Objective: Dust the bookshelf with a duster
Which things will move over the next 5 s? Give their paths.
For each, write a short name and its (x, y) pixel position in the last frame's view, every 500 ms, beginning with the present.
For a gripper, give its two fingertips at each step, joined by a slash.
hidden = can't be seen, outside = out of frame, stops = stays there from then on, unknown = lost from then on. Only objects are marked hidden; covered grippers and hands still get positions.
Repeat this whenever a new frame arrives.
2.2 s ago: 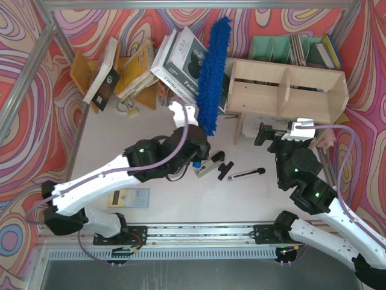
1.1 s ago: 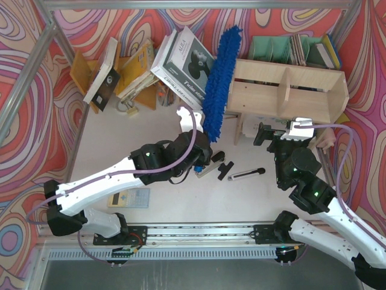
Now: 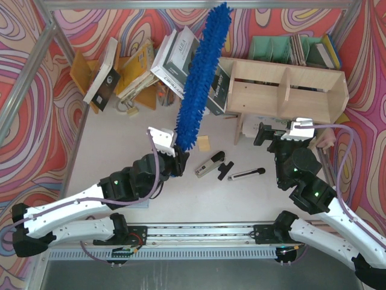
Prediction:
blue fluffy duster: (198, 90) (200, 90) (189, 79) (195, 71) (202, 75) (210, 79) (222, 93) (221, 91) (210, 77) (211, 76) (226, 88)
robot's left gripper: (183, 150)/(189, 152) (171, 146)/(177, 149) (153, 127)/(159, 130) (150, 110)/(155, 114) (146, 102)/(151, 106) (164, 112)/(168, 116) (179, 130)/(182, 135) (170, 114)/(174, 119) (147, 100)/(152, 104) (161, 103)/(165, 108) (178, 119)/(182, 124)
robot's right gripper: (263, 123)/(290, 125) (259, 123)/(287, 125) (255, 124)/(282, 125) (253, 125)/(280, 125) stops

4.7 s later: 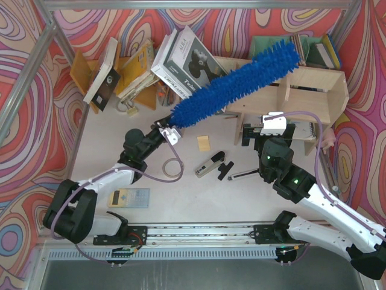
blue fluffy duster: (225, 89) (226, 87) (228, 85) (229, 85) (209, 69) (218, 77) (230, 91) (231, 92) (227, 81) (235, 104) (240, 121)
robot's left gripper: (174, 114)/(178, 119) (176, 116)/(179, 121) (177, 114)/(181, 119) (182, 113)/(186, 118) (158, 97)/(163, 101) (168, 104)/(172, 108) (183, 121)/(187, 126) (179, 116)/(183, 120) (174, 111)/(178, 116) (187, 128)/(191, 133) (192, 142)/(195, 147)

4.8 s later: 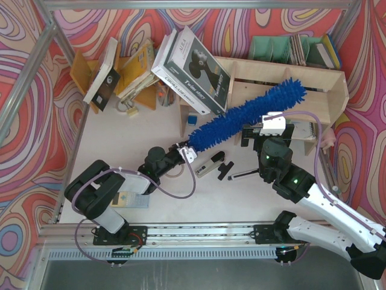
blue fluffy duster: (238, 120) (246, 123) (242, 100) (219, 63) (219, 56) (228, 72) (234, 82) (240, 84) (233, 82) (218, 75) (242, 86)
robot's left gripper: (191, 140)/(194, 145) (196, 146)/(199, 151) (197, 145)/(201, 150) (188, 105)/(195, 107) (209, 102)/(216, 103) (210, 121)/(218, 122) (216, 130)/(223, 131) (237, 141)/(243, 144) (202, 122)/(209, 123) (201, 123)/(208, 124) (223, 134)/(230, 136)
robot's right gripper: (249, 127)/(276, 126) (250, 125)/(277, 126) (260, 119)/(287, 121) (268, 120)/(295, 124) (272, 125)/(298, 131) (274, 127)/(300, 134) (273, 129)/(300, 136) stops

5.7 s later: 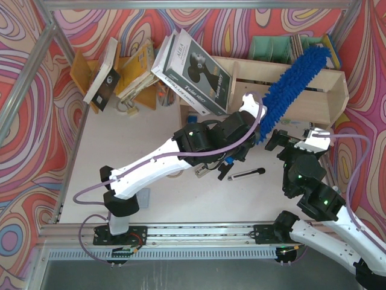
blue fluffy duster: (277, 103) (225, 61) (242, 67) (273, 97) (287, 114) (270, 77) (270, 88) (277, 94) (285, 99) (288, 101) (295, 107)
robot's left gripper: (241, 145)/(248, 148) (206, 111)/(213, 113) (217, 116)/(223, 118) (239, 137)/(245, 140) (241, 147)/(247, 152) (233, 121)/(239, 125) (236, 128)/(242, 132) (245, 141)/(250, 146) (240, 138)/(245, 143) (244, 131)/(249, 135) (251, 142)/(256, 147)
robot's right gripper: (277, 130)/(303, 138) (278, 131)/(304, 139) (277, 131)/(303, 139) (277, 130)/(303, 137) (300, 120)/(325, 131) (310, 127)/(336, 137) (308, 134)/(334, 143) (303, 135)/(329, 143) (300, 134)/(325, 143) stops

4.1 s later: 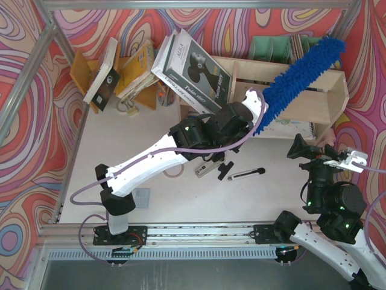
blue fluffy duster: (282, 97) (290, 103) (296, 108) (296, 110) (287, 113) (265, 118) (245, 132) (238, 147) (244, 149) (246, 143) (249, 135)
robot's left gripper: (238, 133)/(244, 138) (244, 134)/(249, 139) (253, 145)/(258, 150) (250, 155)/(254, 160) (235, 147)/(241, 151) (222, 151)/(228, 154) (209, 183)/(216, 187) (206, 192)/(212, 195) (213, 195)/(219, 198) (215, 186)/(222, 190) (214, 187)/(221, 190)

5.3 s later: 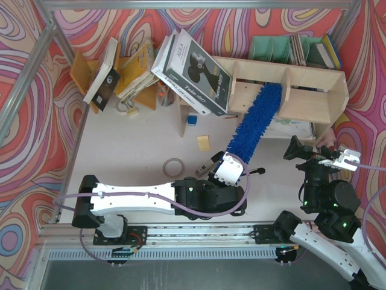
blue fluffy duster: (250, 138) (249, 134) (241, 137) (228, 135) (249, 138) (252, 138) (250, 137) (250, 136) (229, 130) (218, 114) (192, 79)
robot's left gripper: (217, 187)/(223, 191) (215, 180)/(222, 183) (210, 186)/(217, 189) (203, 184)/(210, 187) (223, 188)/(229, 192) (213, 184)/(219, 187) (209, 181)/(215, 184) (220, 184)/(226, 187) (202, 177)/(208, 180) (183, 163)/(189, 167) (170, 126)/(176, 130)

